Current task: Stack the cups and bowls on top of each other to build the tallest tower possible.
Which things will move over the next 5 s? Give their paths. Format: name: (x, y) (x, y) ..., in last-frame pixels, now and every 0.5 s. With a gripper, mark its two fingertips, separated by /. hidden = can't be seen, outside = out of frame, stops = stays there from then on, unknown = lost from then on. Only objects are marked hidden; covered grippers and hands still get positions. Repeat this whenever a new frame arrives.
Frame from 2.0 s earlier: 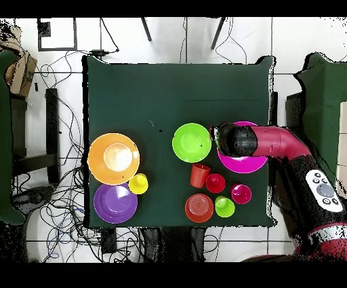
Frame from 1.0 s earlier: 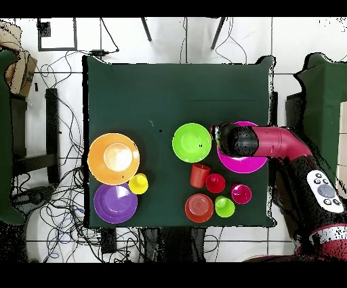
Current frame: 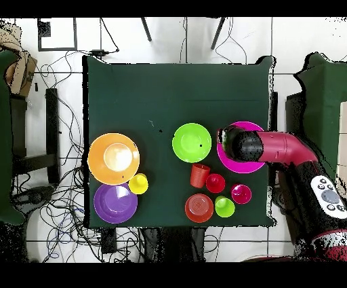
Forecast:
gripper: (227, 131)/(237, 131) (229, 135)/(239, 135) (229, 137)/(239, 137) (234, 133)/(244, 132) (239, 126)/(251, 127) (238, 126)/(250, 126) (235, 128)/(246, 128) (232, 129)/(243, 129) (229, 130)/(240, 130) (227, 130)/(238, 130) (224, 130)/(235, 130)

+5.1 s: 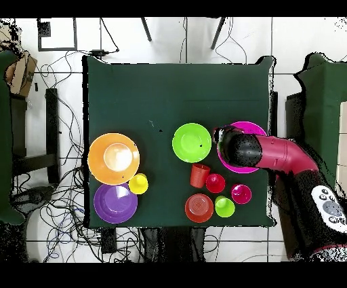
gripper: (223, 130)/(234, 130) (217, 133)/(228, 133) (216, 133)/(226, 134) (210, 134)/(221, 135) (208, 135)/(218, 135) (211, 132)/(222, 132) (214, 130)/(225, 130) (212, 133)/(222, 134) (211, 135)/(222, 135) (212, 134)/(223, 135) (218, 130)/(229, 131)

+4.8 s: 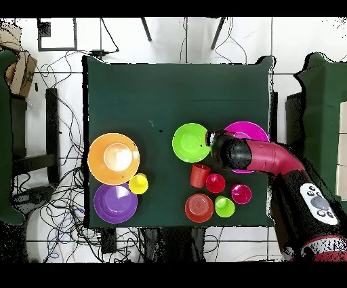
large magenta bowl: (243, 147) (243, 147) (243, 147) (247, 141) (248, 140) (251, 135) (249, 134) (245, 135) (239, 142) (237, 148) (242, 147)
gripper: (215, 132)/(226, 133) (220, 129)/(230, 130) (218, 130)/(227, 130) (223, 128)/(226, 128) (225, 127)/(228, 127) (231, 126)/(231, 126) (236, 123)/(236, 123) (233, 128)/(233, 128) (222, 136)/(222, 136) (219, 142)/(219, 142) (226, 142)/(226, 142)

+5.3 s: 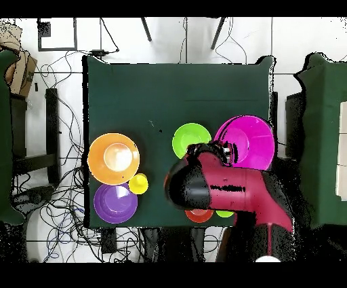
large magenta bowl: (244, 147) (217, 145) (223, 150) (230, 154) (227, 158) (224, 162) (221, 163) (220, 163) (220, 162) (221, 160) (221, 158)
gripper: (204, 141)/(204, 141) (191, 141)/(191, 141) (206, 145)/(206, 145) (206, 148)/(206, 148) (204, 155)/(204, 155) (202, 157)/(202, 157) (198, 157)/(198, 157) (197, 156)/(197, 156) (199, 154)/(199, 154) (199, 151)/(199, 151) (198, 149)/(198, 149)

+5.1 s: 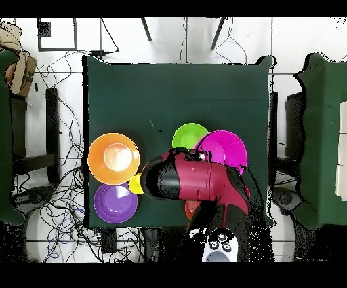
large magenta bowl: (221, 157) (217, 155) (214, 156) (211, 156) (209, 155) (208, 151) (207, 148) (206, 148) (203, 148) (201, 147) (201, 146)
gripper: (198, 149)/(198, 149) (194, 147)/(194, 147) (192, 150)/(192, 150) (191, 150)/(191, 150) (188, 148)/(188, 148) (188, 143)/(188, 143) (187, 141)/(187, 141) (184, 141)/(184, 141) (182, 140)/(182, 140) (181, 138)/(181, 138) (181, 137)/(181, 137)

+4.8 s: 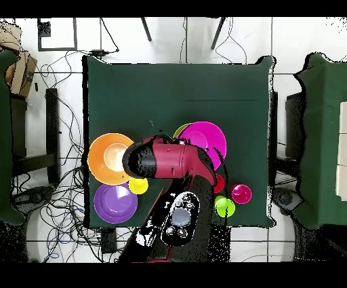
large magenta bowl: (201, 147) (202, 145) (201, 141) (195, 142) (192, 142) stops
gripper: (181, 137)/(181, 137) (181, 135)/(181, 135) (181, 131)/(182, 131) (176, 129)/(187, 131) (177, 129)/(188, 131) (178, 130)/(190, 132) (176, 139)/(188, 141) (168, 147)/(179, 150) (164, 152)/(175, 155) (160, 157)/(171, 160) (158, 161)/(169, 165)

